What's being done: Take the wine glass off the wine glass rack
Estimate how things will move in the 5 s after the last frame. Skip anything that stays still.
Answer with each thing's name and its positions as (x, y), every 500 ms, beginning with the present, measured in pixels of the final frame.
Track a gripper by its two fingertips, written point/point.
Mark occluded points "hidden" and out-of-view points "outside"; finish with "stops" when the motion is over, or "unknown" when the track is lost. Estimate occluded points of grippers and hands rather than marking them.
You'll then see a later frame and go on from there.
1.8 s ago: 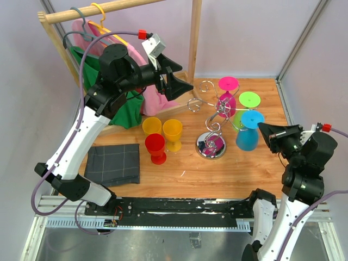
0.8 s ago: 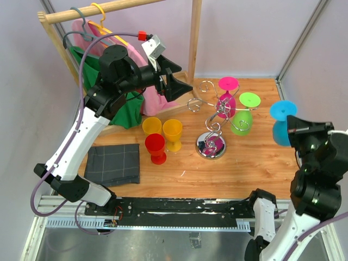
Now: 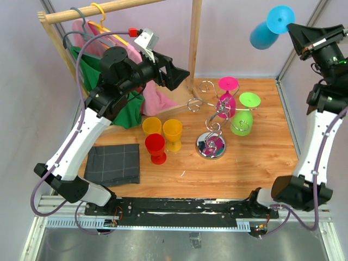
blue wine glass: (271, 28) (235, 31) (226, 48) (211, 57) (194, 61) (191, 61) (187, 60) (184, 59) (180, 59) (157, 85) (161, 106)
robot's left gripper: (172, 60)/(189, 71) (176, 56)/(191, 66) (180, 59)/(190, 75) (182, 55)/(191, 76) (175, 58)/(183, 81) (173, 62)/(179, 77) (174, 68)/(175, 73) (174, 75)/(174, 76) (173, 72)/(173, 72) (152, 99)/(152, 99) (147, 117)/(147, 118)
robot's right gripper: (289, 24)/(289, 25) (264, 31)/(264, 31) (261, 52)/(260, 52) (240, 69)/(240, 69) (228, 63)/(228, 63) (228, 60)/(228, 59) (224, 51)/(222, 51) (241, 44)/(223, 46) (261, 41)/(267, 42) (270, 71)/(288, 79) (273, 81)/(294, 89)

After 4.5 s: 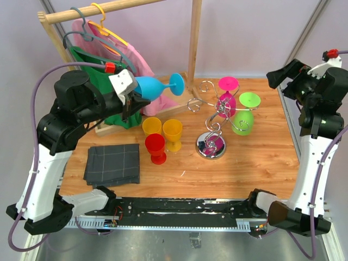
blue wine glass: (156, 87) (162, 108) (168, 129) (172, 142) (175, 150) (174, 154) (176, 154) (176, 153) (175, 154) stops
robot's left gripper: (151, 100)/(151, 101) (147, 118)/(147, 119) (157, 138)/(157, 139) (170, 148)/(170, 148) (171, 154)/(171, 154) (171, 157)/(171, 158) (176, 160)/(176, 160) (175, 158)/(176, 159) (176, 159)/(176, 161) (175, 159)/(176, 162) (177, 150)/(179, 159)
robot's right gripper: (269, 73)/(289, 82) (273, 81)/(295, 90) (274, 85)/(296, 94) (275, 88)/(298, 98) (275, 91)/(297, 100) (275, 91)/(298, 101) (277, 92)/(300, 101) (278, 92)/(301, 102) (278, 94)/(301, 104) (280, 95)/(303, 105) (280, 96)/(303, 106)

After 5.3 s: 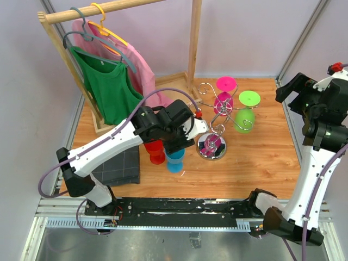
robot's left gripper: (175, 140)/(178, 151) (168, 134)/(172, 146) (155, 93)/(168, 106) (172, 92)/(183, 107) (177, 96)/(186, 111) stops
robot's right gripper: (279, 90)/(301, 100) (275, 85)/(294, 97) (268, 76)/(276, 91) (265, 81)/(268, 96) (262, 88)/(263, 97) (259, 90)/(259, 96) (257, 92)/(257, 95) (256, 95)/(256, 95) (256, 95)/(256, 95) (258, 95)/(258, 95) (263, 95)/(263, 96)

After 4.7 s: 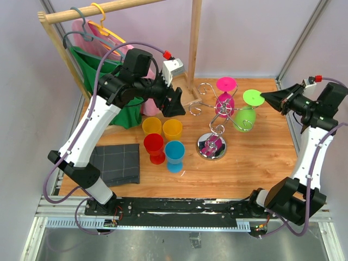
green wine glass: (248, 111) (250, 113) (250, 116) (249, 117) (244, 116) (240, 112) (238, 108) (239, 105) (249, 102) (265, 97) (251, 70)
robot's left gripper: (177, 97)/(186, 112) (177, 98)/(186, 112) (177, 98)/(186, 112) (177, 98)/(186, 113) (178, 98)/(187, 113) (178, 98)/(187, 113) (178, 98)/(187, 113) (178, 98)/(186, 112) (178, 98)/(186, 112) (178, 96)/(187, 111) (170, 89)/(183, 102)
robot's right gripper: (262, 95)/(262, 95) (264, 97)/(264, 97) (263, 99)/(263, 100) (263, 101)/(262, 101) (259, 100)/(259, 101) (249, 96)/(249, 97) (248, 90)/(248, 91) (249, 88)/(249, 88) (261, 87)/(261, 87) (280, 83)/(280, 83) (292, 54)/(292, 55)

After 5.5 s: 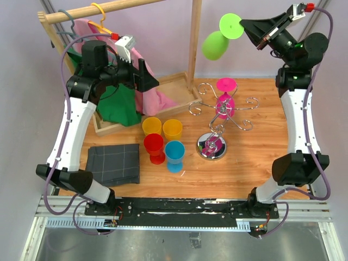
green wine glass: (222, 37) (214, 37) (209, 40) (203, 42) (197, 45) (197, 46) (197, 48) (194, 50) (194, 49) (194, 49) (192, 62)
robot's left gripper: (145, 76)/(159, 82) (158, 75)/(168, 85) (169, 73)/(174, 84) (174, 64)/(176, 78) (175, 63)/(176, 79) (174, 58)/(175, 75) (173, 56)/(176, 75) (173, 55)/(175, 73) (173, 57)/(175, 69) (173, 59)/(174, 65) (173, 57)/(174, 65)
robot's right gripper: (241, 21)/(241, 21) (239, 25)/(239, 26) (240, 26)/(240, 26) (228, 31)/(228, 31) (230, 35)/(229, 35) (232, 37)/(231, 37) (232, 40)/(232, 40) (229, 42)/(229, 42) (228, 35)/(227, 35) (232, 28)/(232, 28) (230, 28)/(229, 28)

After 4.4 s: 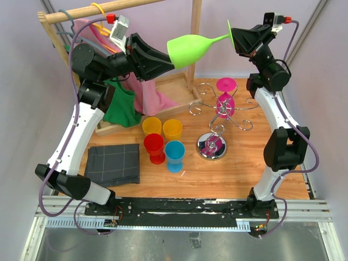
green wine glass: (195, 48) (192, 61) (175, 79) (166, 87) (162, 91) (154, 94) stops
robot's left gripper: (174, 59)/(174, 65) (173, 57)/(174, 65) (174, 61)/(174, 62) (174, 64)/(174, 65) (173, 61)/(175, 71) (170, 54)/(174, 67) (169, 50)/(175, 65) (171, 55)/(176, 70) stops
robot's right gripper: (232, 28)/(232, 28) (231, 28)/(230, 28) (225, 30)/(224, 30) (221, 34)/(220, 34) (222, 45)/(220, 45) (234, 49)/(236, 54) (242, 58)/(247, 65) (237, 71)/(238, 75) (235, 74)/(236, 78) (233, 75)/(233, 78) (231, 79)/(231, 81)

